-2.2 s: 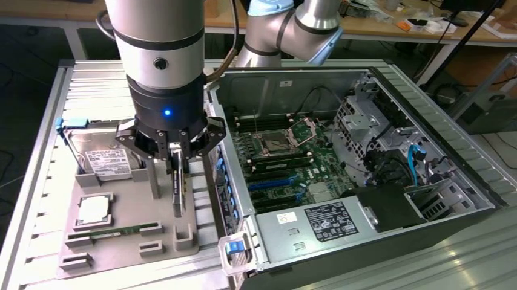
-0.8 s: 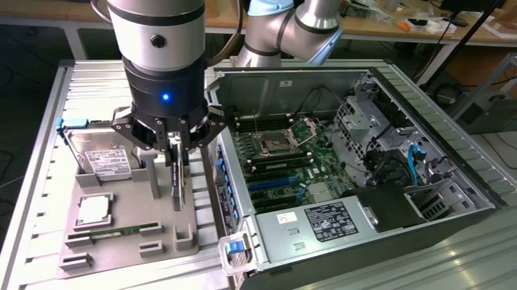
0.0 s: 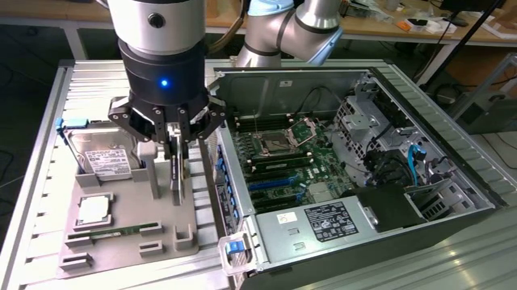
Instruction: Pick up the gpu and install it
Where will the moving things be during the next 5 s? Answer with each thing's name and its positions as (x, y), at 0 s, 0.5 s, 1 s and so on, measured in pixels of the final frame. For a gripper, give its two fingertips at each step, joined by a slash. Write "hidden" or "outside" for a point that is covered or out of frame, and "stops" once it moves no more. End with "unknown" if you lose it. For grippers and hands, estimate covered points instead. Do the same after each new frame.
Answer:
graphics card: (176, 168) (176, 163) (175, 158) (175, 153) (175, 148) (174, 142) (174, 137) stops
gripper: (184, 153)/(171, 153) (184, 149)/(171, 149) (183, 143)/(170, 144) (183, 138)/(169, 138) (183, 132)/(169, 133) (182, 126)/(168, 127) (182, 121)/(168, 122) stops

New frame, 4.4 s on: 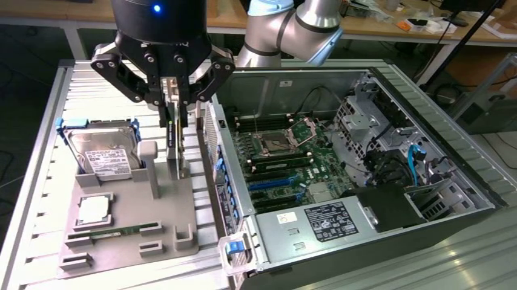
graphics card: (174, 134) (174, 134) (175, 134) (179, 133) (185, 133) (192, 132) (199, 132) (207, 132) (214, 131) (221, 130) (229, 129)
gripper: (182, 121)/(168, 121) (182, 121)/(168, 121) (182, 121)/(168, 121) (187, 121)/(173, 121) (193, 120)/(179, 121) (199, 120)/(186, 120) (206, 119)/(193, 119) (215, 118)/(201, 119) (220, 118)/(207, 118) (227, 117)/(214, 118) (234, 117)/(221, 117)

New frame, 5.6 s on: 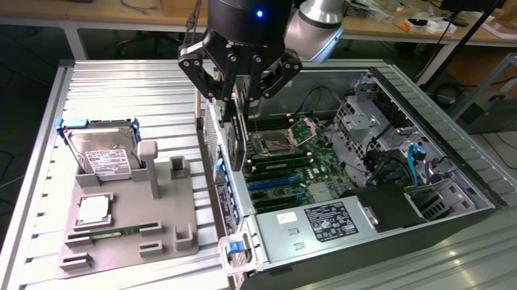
graphics card: (237, 129) (239, 129) (241, 128) (243, 128) (245, 128) (250, 128) (255, 127) (260, 126) (266, 126) stops
gripper: (241, 116)/(228, 117) (245, 116)/(232, 116) (245, 116)/(233, 116) (247, 116)/(235, 116) (250, 116)/(237, 116) (254, 115)/(242, 115) (260, 115)/(248, 115) (266, 114)/(254, 115) (272, 114)/(260, 114) stops

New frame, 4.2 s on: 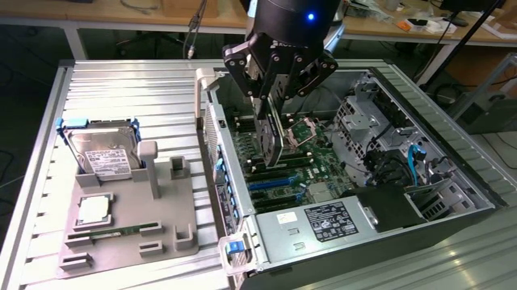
graphics card: (268, 126) (269, 125) (270, 125) (271, 125) (273, 125) (274, 125) (276, 125) (277, 125) stops
gripper: (273, 114)/(261, 114) (273, 114)/(261, 114) (274, 114)/(263, 114) (276, 113)/(264, 114) (278, 113)/(267, 114) (280, 113)/(268, 113) (281, 113)/(270, 113) (283, 113)/(271, 113) stops

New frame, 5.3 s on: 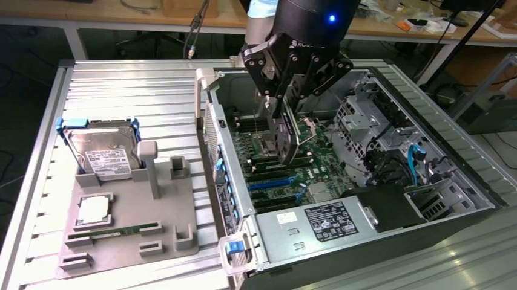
graphics card: (282, 124) (285, 123) (290, 123) (298, 122) (310, 121) (319, 119) (327, 118) (335, 117) (343, 115) stops
gripper: (287, 113)/(276, 113) (290, 112)/(278, 113) (295, 112)/(284, 112) (304, 111)/(293, 111) (317, 110)/(307, 110) (325, 109)/(315, 110) (336, 109)/(326, 109) (345, 108)/(336, 108) (350, 108)/(341, 108) stops

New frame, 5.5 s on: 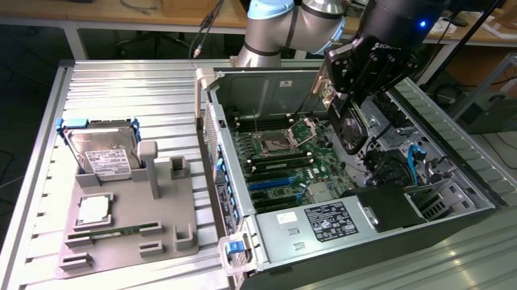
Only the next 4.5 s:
graphics card: (343, 115) (342, 114) (342, 113) (341, 113) (341, 112) (340, 110) (339, 108) stops

